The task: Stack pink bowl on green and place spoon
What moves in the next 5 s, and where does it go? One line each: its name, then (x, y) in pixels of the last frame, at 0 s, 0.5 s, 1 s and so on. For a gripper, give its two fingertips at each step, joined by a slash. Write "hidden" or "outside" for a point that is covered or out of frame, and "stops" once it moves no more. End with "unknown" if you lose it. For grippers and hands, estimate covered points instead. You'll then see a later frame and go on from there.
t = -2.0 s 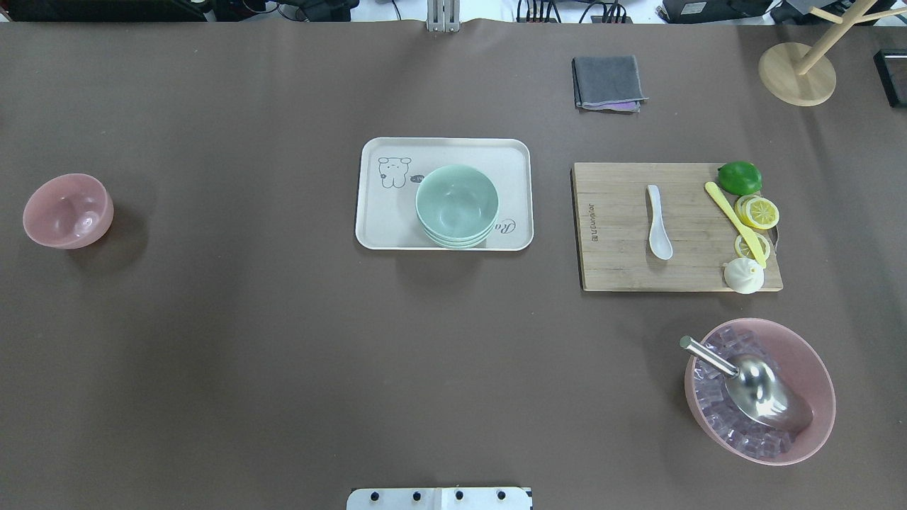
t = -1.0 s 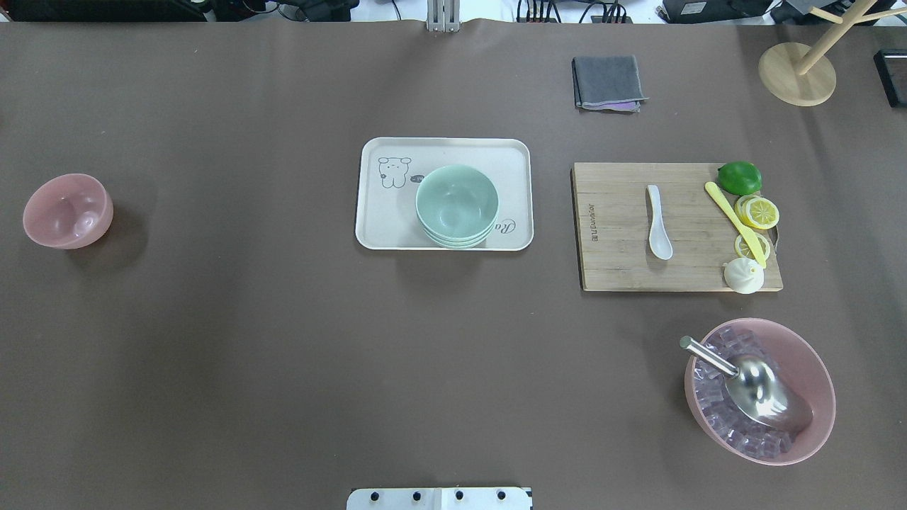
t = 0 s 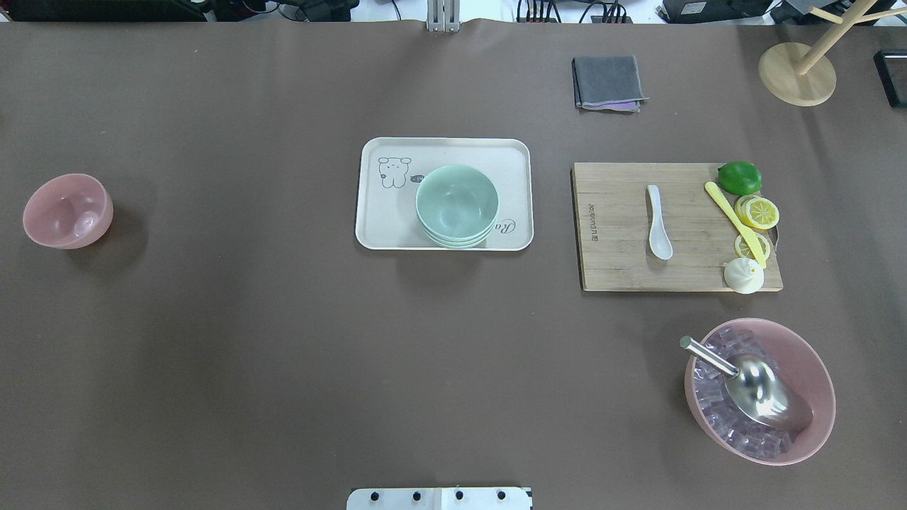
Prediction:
small pink bowl: (68, 211) (68, 211) (68, 211) (72, 209) (110, 191) (265, 148) (416, 165) (465, 187) (464, 186) (458, 195) (458, 195)
robot's left gripper: outside outside/(14, 194) (14, 194)/(53, 207) (41, 210)/(67, 219) (82, 190)/(85, 191) (222, 144)/(225, 144) (374, 175)/(377, 175) (422, 196)/(425, 196) (423, 194)/(426, 194) (377, 188)/(414, 186) (339, 188)/(393, 187)
robot's right gripper: outside outside outside outside outside (865, 186)/outside (739, 214)/(791, 219) (704, 221)/(755, 225) (690, 217)/(741, 220) (663, 203)/(712, 208) (634, 202)/(680, 207)

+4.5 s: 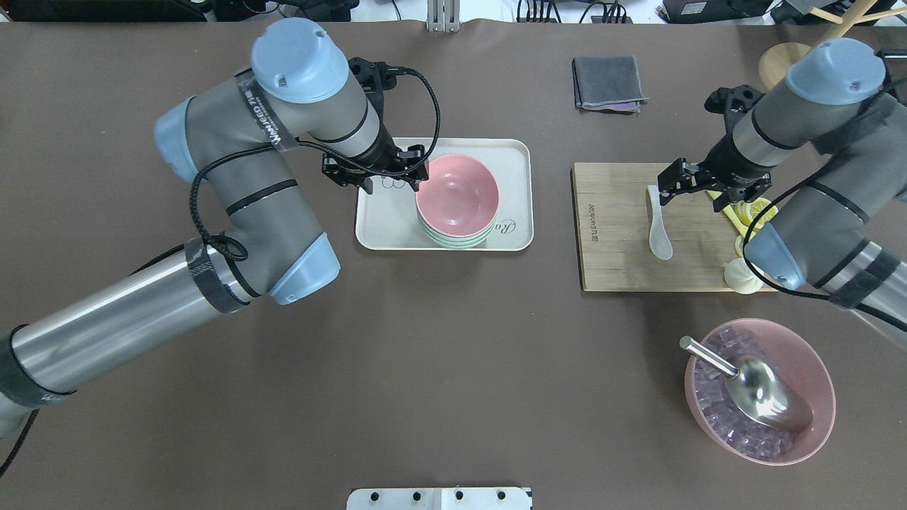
white ceramic spoon: (659, 225) (657, 226) (655, 227) (646, 226) (576, 212) (507, 197) (454, 187) (464, 192) (474, 196) stops
robot's left gripper: (379, 188)/(415, 186) (340, 188)/(393, 187) (336, 187)/(390, 186) (334, 185)/(388, 184) (234, 173)/(286, 177) (156, 167)/(206, 177) (152, 167)/(201, 177) (138, 166)/(188, 177) (7, 174)/(56, 193) outside outside
robot's right gripper: (664, 203)/(714, 209) (634, 201)/(681, 206) (638, 213)/(666, 216) (640, 214)/(649, 215) (561, 171)/(570, 174) (473, 157)/(482, 162) (455, 164)/(473, 174) (552, 149)/(601, 171) (802, 147)/(856, 147) outside outside

